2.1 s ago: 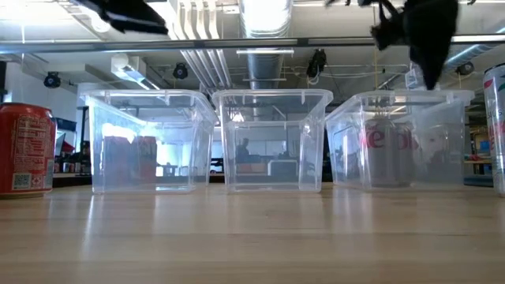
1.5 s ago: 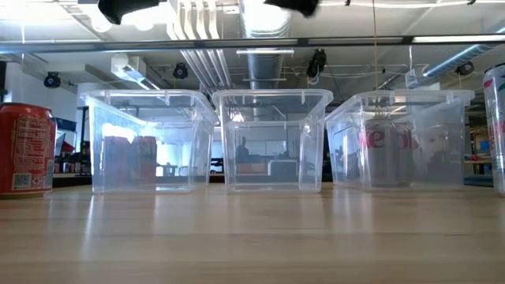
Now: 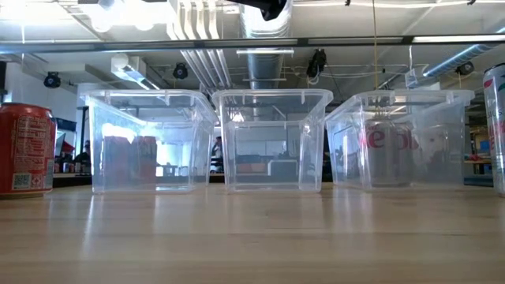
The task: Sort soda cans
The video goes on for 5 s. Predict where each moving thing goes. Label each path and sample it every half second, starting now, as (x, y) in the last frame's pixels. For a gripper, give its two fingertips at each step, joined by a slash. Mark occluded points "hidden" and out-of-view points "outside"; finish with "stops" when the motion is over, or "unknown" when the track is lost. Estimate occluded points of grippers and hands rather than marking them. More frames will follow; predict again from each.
right gripper: (225, 0)/(233, 0) (218, 0)/(226, 0) (215, 0)/(223, 0) (215, 0)/(223, 0) (214, 0)/(222, 0) (212, 0)/(220, 0) (214, 0)/(221, 0) (215, 0)/(223, 0) outside outside (208, 2)/(211, 8)

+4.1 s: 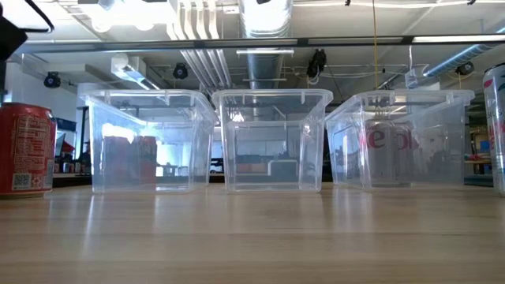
silver Diet Coke can: hidden hidden hidden hidden hidden hidden hidden hidden (20, 117) (86, 18) (114, 2)
right gripper: outside outside (208, 2)/(211, 8) (200, 9)/(203, 15) (189, 18)/(193, 24) (179, 26)/(183, 33) (179, 21)/(183, 28) (182, 13)/(186, 20) (185, 7)/(189, 13) outside outside

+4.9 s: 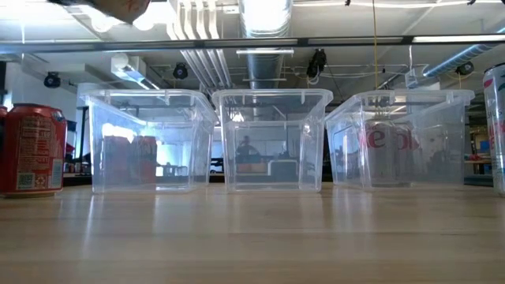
silver Diet Coke can: (114, 2) hidden hidden hidden (194, 11) (197, 25) (200, 39) (204, 54) (193, 37) (193, 32) (199, 36)
left gripper: outside outside outside outside (185, 54)/(175, 0) (188, 64)/(182, 7) (191, 75)/(188, 13) (194, 86)/(195, 20) (182, 74)/(179, 9) (180, 71)/(176, 6) (186, 74)/(182, 8)
right gripper: outside outside outside outside (297, 28)/(302, 30) (268, 24)/(280, 45) (238, 21)/(259, 60) (208, 17)/(237, 75) (207, 5)/(231, 63) (202, 3)/(226, 61) (194, 9)/(221, 66)

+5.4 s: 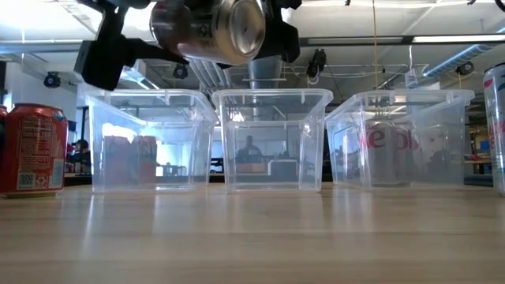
silver Diet Coke can: (208, 28) (218, 27) (225, 19) hidden hidden hidden hidden (172, 2) (181, 22) (199, 42) (221, 53)
left gripper: (189, 63)/(181, 0) (181, 43)/(158, 0) (123, 52)/(125, 41) outside outside outside outside outside (178, 43)/(167, 49) (209, 44)/(191, 50) (260, 48)/(230, 51)
right gripper: (192, 8)/(219, 66) (201, 17)/(223, 52) (196, 17)/(221, 41) outside outside outside outside outside (193, 0)/(207, 28) (204, 1)/(217, 29) (223, 4)/(235, 31)

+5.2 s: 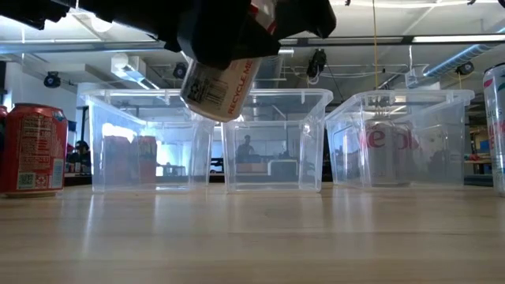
silver Diet Coke can: (230, 57) (222, 42) (239, 60) (302, 103) (344, 51) (392, 47) (409, 80) (419, 123) (410, 147) stops
left gripper: (280, 49)/(246, 52) (212, 30)/(195, 34) (157, 34)/(154, 40) (151, 48)/(147, 53) (157, 41)/(155, 48) (171, 32)/(169, 40) (176, 25)/(173, 33) (179, 18)/(176, 25) (179, 20)/(177, 26) (155, 12)/(151, 19) (94, 27)/(64, 18)
right gripper: (230, 5)/(241, 32) (224, 2)/(239, 20) (233, 22)/(254, 37) (287, 76)/(318, 75) (336, 24)/(362, 22) (382, 32)/(402, 30) (396, 68)/(416, 66) (403, 113)/(423, 110) (389, 121)/(408, 118) (351, 69)/(365, 75) (317, 26)/(333, 38)

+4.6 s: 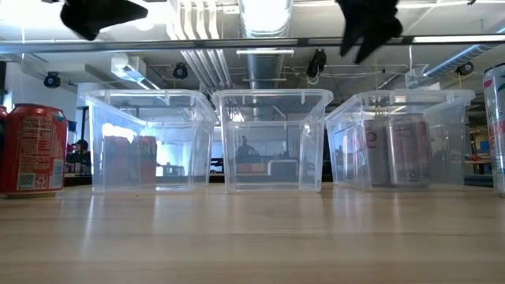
red Coca-Cola can: (33, 150) (33, 150) (33, 150) (33, 150) (33, 150) (40, 151) (57, 151) (37, 113) (60, 44) (151, 52) (160, 118)
left gripper: (148, 10)/(145, 17) (80, 31)/(44, 19) (26, 65)/(5, 54) (28, 92)/(11, 82) (44, 115)/(24, 106) (30, 147)/(13, 133) (67, 138)/(38, 121) (44, 105)/(31, 102) (58, 27)/(57, 35) (152, 45)/(143, 45) (165, 121)/(157, 119)
right gripper: (342, 56)/(356, 64) (311, 19)/(327, 31) (302, 16)/(322, 35) (304, 12)/(322, 32) (307, 5)/(323, 26) (310, 7)/(324, 28) (311, 9)/(323, 28) (318, 14)/(327, 33) (323, 24)/(329, 43) (314, 32)/(326, 49) (313, 32)/(326, 52)

